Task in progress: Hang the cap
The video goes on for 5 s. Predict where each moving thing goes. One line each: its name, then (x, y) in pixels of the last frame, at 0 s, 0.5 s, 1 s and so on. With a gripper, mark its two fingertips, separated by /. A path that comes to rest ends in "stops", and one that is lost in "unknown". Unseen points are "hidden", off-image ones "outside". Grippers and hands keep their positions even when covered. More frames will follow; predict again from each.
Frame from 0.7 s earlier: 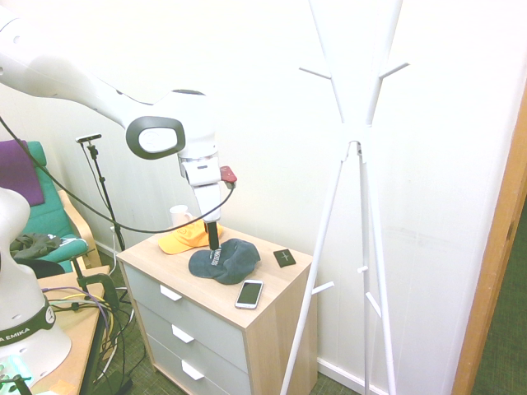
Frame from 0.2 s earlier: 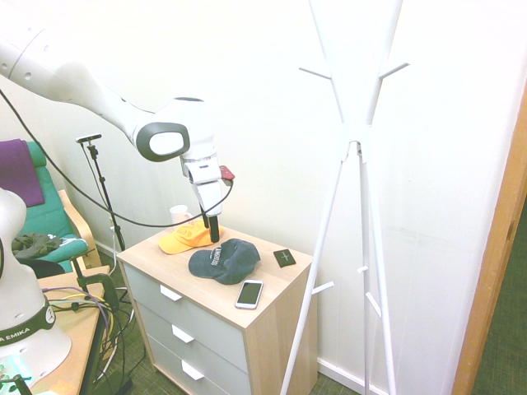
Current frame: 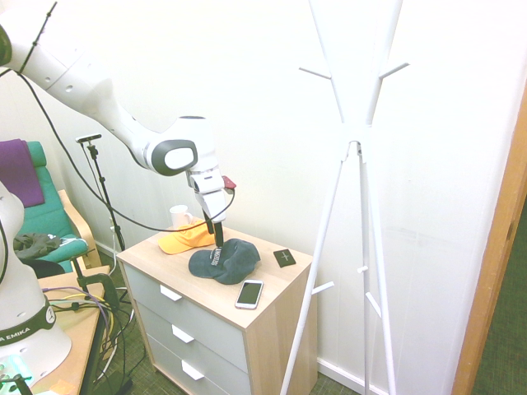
dark blue baseball cap: (226, 262) (226, 262) (226, 262) (225, 263) (225, 263) (227, 255) (236, 225) (262, 159) (285, 96) (296, 85) (301, 112)
gripper: (221, 245)/(213, 235) (229, 254)/(217, 246) (235, 264)/(221, 258) (235, 262)/(224, 257) (232, 261)/(227, 259) (228, 256)/(228, 256) (223, 207)/(223, 207) (256, 120)/(256, 120) (268, 28)/(268, 28) (286, 49)/(286, 49) (281, 73)/(281, 75)

